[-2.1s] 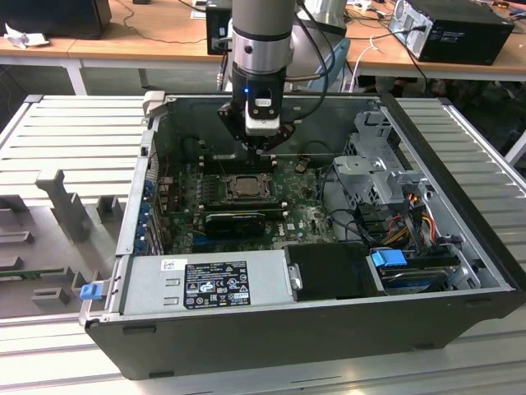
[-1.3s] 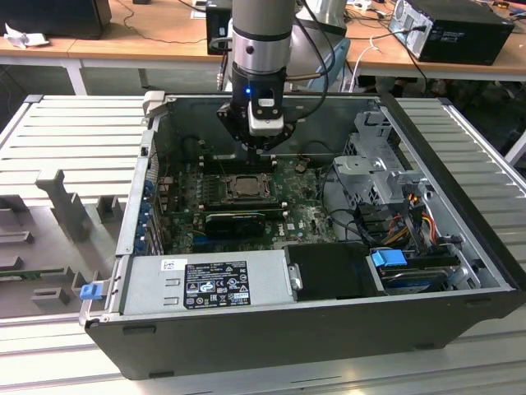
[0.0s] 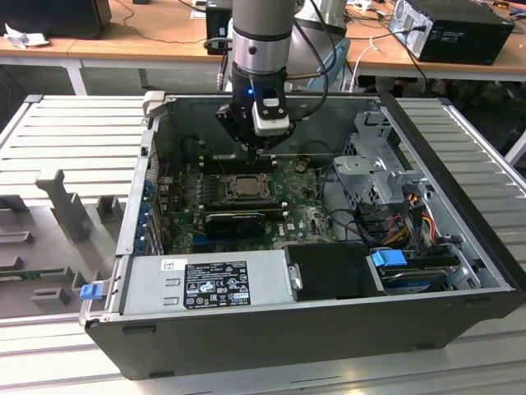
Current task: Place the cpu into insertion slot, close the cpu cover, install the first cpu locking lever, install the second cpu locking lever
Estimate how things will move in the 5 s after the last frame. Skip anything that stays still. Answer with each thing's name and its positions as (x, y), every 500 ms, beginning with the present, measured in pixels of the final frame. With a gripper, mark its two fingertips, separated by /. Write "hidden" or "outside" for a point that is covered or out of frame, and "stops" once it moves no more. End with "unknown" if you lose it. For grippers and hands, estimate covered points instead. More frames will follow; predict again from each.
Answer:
gripper: (253, 163)/(252, 163) (253, 163)/(252, 163) (252, 163)/(252, 163) (252, 163)/(252, 163) (252, 163)/(252, 163) (252, 163)/(251, 163) (251, 163)/(251, 163) (249, 163)/(248, 163) (248, 163)/(248, 163) (244, 164)/(244, 164) (230, 163)/(230, 163)

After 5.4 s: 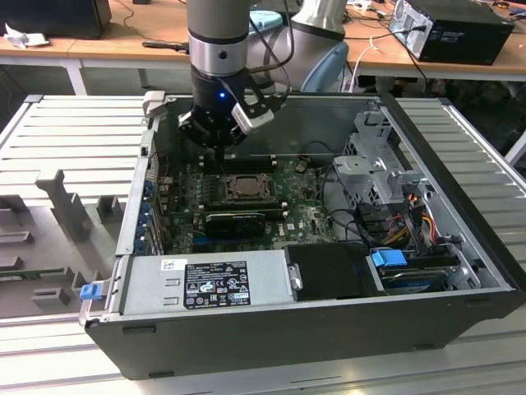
gripper: (220, 162)/(219, 162) (210, 160)/(210, 160) (207, 157)/(207, 158) (207, 155)/(207, 155) (208, 155)/(208, 155) (211, 155)/(210, 155) (213, 155)/(213, 155) (216, 155)/(216, 155) (218, 155)/(218, 155) stops

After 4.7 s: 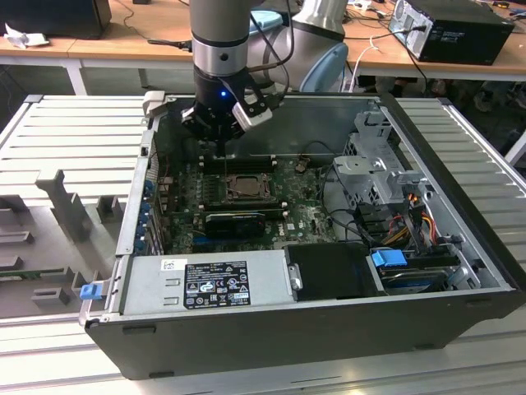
first metal CPU locking lever: (226, 164) (227, 163) (229, 163) (234, 165) (238, 166) (242, 167) stops
gripper: (221, 155)/(220, 155) (223, 155)/(223, 155) (225, 155)/(225, 155) (227, 155)/(227, 155) (230, 155)/(230, 155) (232, 155)/(232, 155) (236, 155)/(235, 155) (239, 157)/(238, 157) (241, 160)/(241, 160) stops

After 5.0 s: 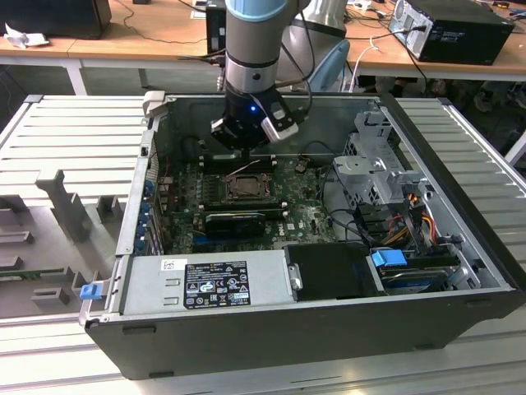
gripper: (244, 162)/(244, 162) (247, 163)/(247, 163) (251, 166)/(251, 166) (253, 168)/(252, 168) (253, 169)/(253, 169) (253, 170)/(253, 170) (253, 171)/(253, 171) (254, 173)/(253, 173) (254, 174)/(253, 174) (254, 172)/(253, 172) (254, 165)/(254, 165)

